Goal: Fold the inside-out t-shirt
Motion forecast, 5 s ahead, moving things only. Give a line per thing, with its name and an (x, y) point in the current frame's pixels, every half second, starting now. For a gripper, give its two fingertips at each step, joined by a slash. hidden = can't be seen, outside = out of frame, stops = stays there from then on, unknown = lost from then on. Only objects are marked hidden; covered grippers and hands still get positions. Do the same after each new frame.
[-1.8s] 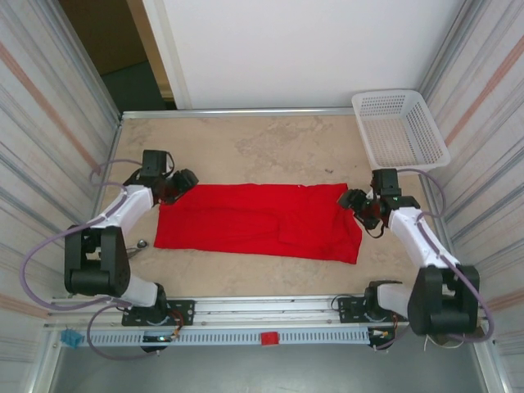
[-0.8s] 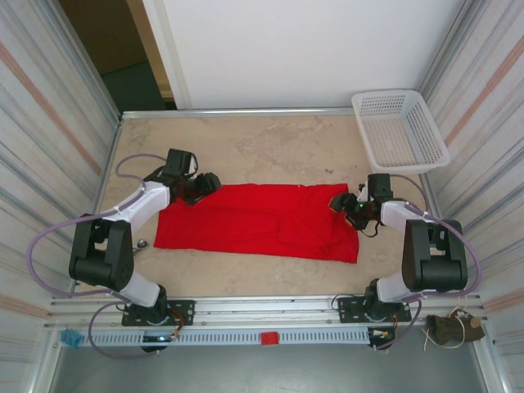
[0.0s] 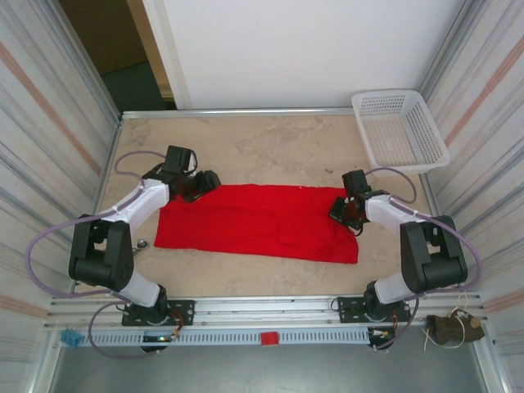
red t-shirt: (261, 221) (290, 219) (288, 217) (271, 216) (252, 216) (234, 215) (225, 214) (222, 214) (222, 214) (222, 214) (232, 214)
robot's left gripper: (205, 192)/(218, 184) (203, 196)/(216, 189) (210, 214)/(224, 208) (198, 182)/(210, 173) (182, 176)/(193, 166) (177, 177)/(186, 166) (171, 177)/(180, 166) (167, 174)/(175, 162) (200, 213)/(213, 205) (206, 208)/(220, 203) (211, 205)/(211, 205)
robot's right gripper: (336, 218)/(336, 218) (368, 210)/(368, 210) (360, 195)/(360, 195) (318, 188)/(318, 188) (270, 182)/(270, 182) (228, 178)/(228, 178) (192, 193)/(199, 194) (211, 202)/(235, 201) (269, 223)/(288, 226) (258, 225)/(272, 226) (276, 225)/(276, 225)

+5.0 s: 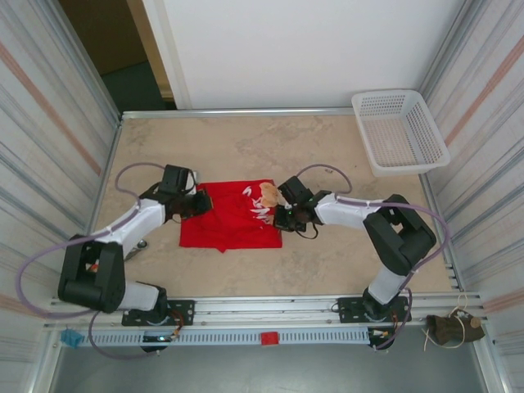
red t-shirt: (232, 214) (251, 221) (251, 221) (262, 221) (275, 220) (276, 221) (278, 223) (278, 216) (277, 211) stops
robot's left gripper: (211, 205)/(211, 205) (197, 238)/(207, 230) (214, 234)/(223, 227) (224, 217)/(232, 209) (242, 169)/(252, 163) (241, 175)/(251, 172) (247, 198)/(258, 196) (251, 195)/(251, 195) (230, 182)/(234, 181) (229, 170)/(242, 167) (252, 181)/(266, 182)
robot's right gripper: (277, 225)/(277, 225) (291, 235)/(302, 238) (284, 188)/(290, 190) (295, 218)/(299, 219) (299, 236)/(305, 238) (293, 178)/(306, 180) (288, 190)/(298, 192) (298, 187)/(298, 187) (310, 172)/(310, 172) (308, 170)/(318, 174) (291, 176)/(304, 177)

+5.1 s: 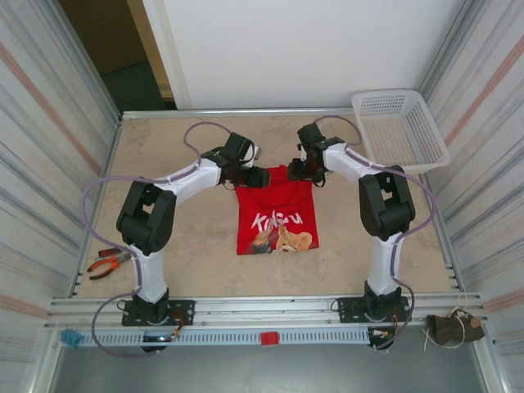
robot's left gripper: (253, 181)/(266, 182) (261, 182)/(261, 182) (249, 163)/(249, 163) (241, 160)/(241, 160) (229, 160)/(239, 156) (243, 212)/(255, 211) (241, 223)/(249, 222) (241, 229)/(241, 229) (229, 211)/(242, 209) (245, 161)/(257, 161) (250, 172)/(250, 172)
robot's right gripper: (292, 178)/(305, 179) (301, 180)/(301, 180) (311, 161)/(311, 161) (305, 162)/(305, 162) (302, 157)/(311, 162) (307, 208)/(318, 212) (312, 225)/(312, 225) (322, 234)/(322, 234) (329, 204)/(337, 208) (311, 170)/(321, 174) (308, 176)/(308, 176)

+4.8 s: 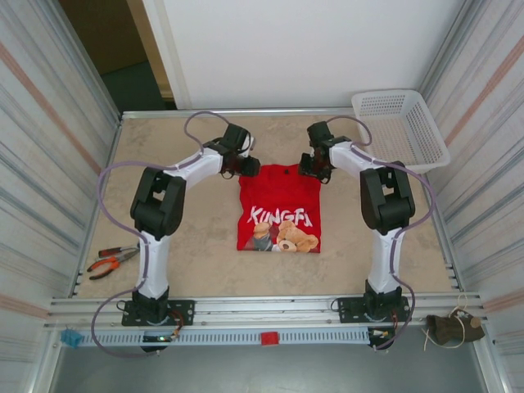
red t-shirt: (280, 209) (281, 206) (283, 204) (283, 203) (281, 200) (280, 197) (279, 197) (279, 197) (280, 194) (280, 193) (281, 207)
robot's left gripper: (246, 169)/(256, 170) (244, 173)/(244, 173) (236, 160)/(237, 160) (237, 167)/(248, 165) (249, 167)/(249, 167) (234, 160)/(245, 157) (234, 169)/(251, 167) (246, 216)/(260, 213) (249, 216)/(262, 213) (254, 203)/(269, 201) (254, 230)/(268, 228)
robot's right gripper: (303, 173)/(311, 174) (309, 167)/(309, 167) (310, 154)/(310, 154) (309, 161)/(309, 161) (309, 162)/(309, 162) (305, 159)/(312, 162) (314, 166)/(324, 171) (311, 186)/(311, 186) (312, 168)/(319, 172) (307, 191)/(309, 192) (305, 229)/(306, 229)

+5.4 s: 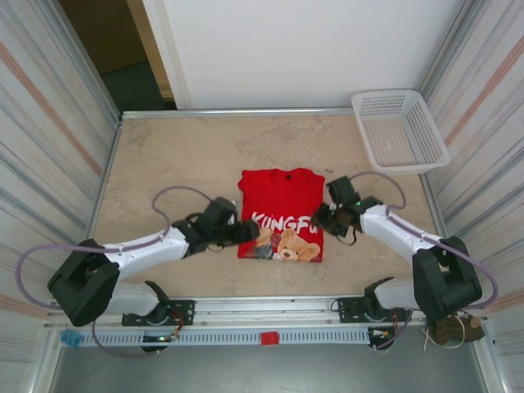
red t-shirt: (281, 215) (281, 215) (281, 215) (281, 215) (282, 214) (283, 211) (281, 187) (277, 158) (277, 167) (277, 176) (277, 185)
robot's left gripper: (242, 235)/(257, 232) (229, 175)/(245, 170) (239, 182)/(254, 178) (246, 182)/(261, 179) (258, 182)/(266, 180) (261, 185)/(261, 185) (256, 161)/(256, 160) (252, 108)/(252, 108) (257, 190)/(257, 190) (251, 173)/(252, 173) (241, 177)/(252, 177)
robot's right gripper: (314, 222)/(321, 226) (321, 176)/(338, 187) (315, 179)/(330, 189) (303, 181)/(316, 189) (303, 180)/(311, 185) (305, 181)/(305, 182) (306, 162)/(307, 162) (310, 115)/(310, 116) (308, 188)/(309, 189) (311, 171)/(312, 171) (308, 170)/(317, 175)

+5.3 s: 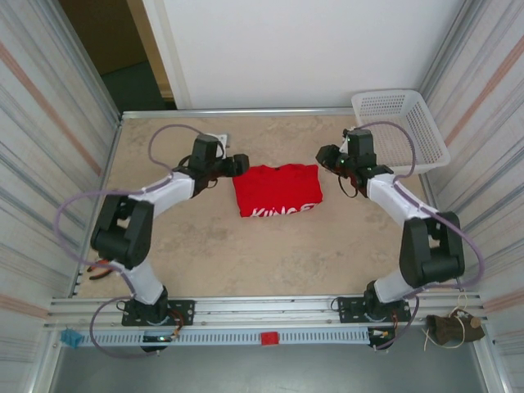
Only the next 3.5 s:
red t-shirt: (277, 190) (277, 190) (279, 192) (276, 191) (237, 181) (185, 170) stops
robot's left gripper: (231, 162)/(247, 162) (258, 194)/(270, 190) (263, 184)/(276, 180) (275, 190)/(287, 186) (223, 176)/(235, 169) (178, 154)/(194, 147) (158, 190)/(188, 189) (155, 186)/(183, 185)
robot's right gripper: (319, 154)/(323, 157) (305, 188)/(305, 188) (304, 167)/(304, 167) (302, 185)/(302, 185) (326, 145)/(338, 156) (344, 173)/(366, 188) (361, 189)/(390, 195) (353, 184)/(380, 188)

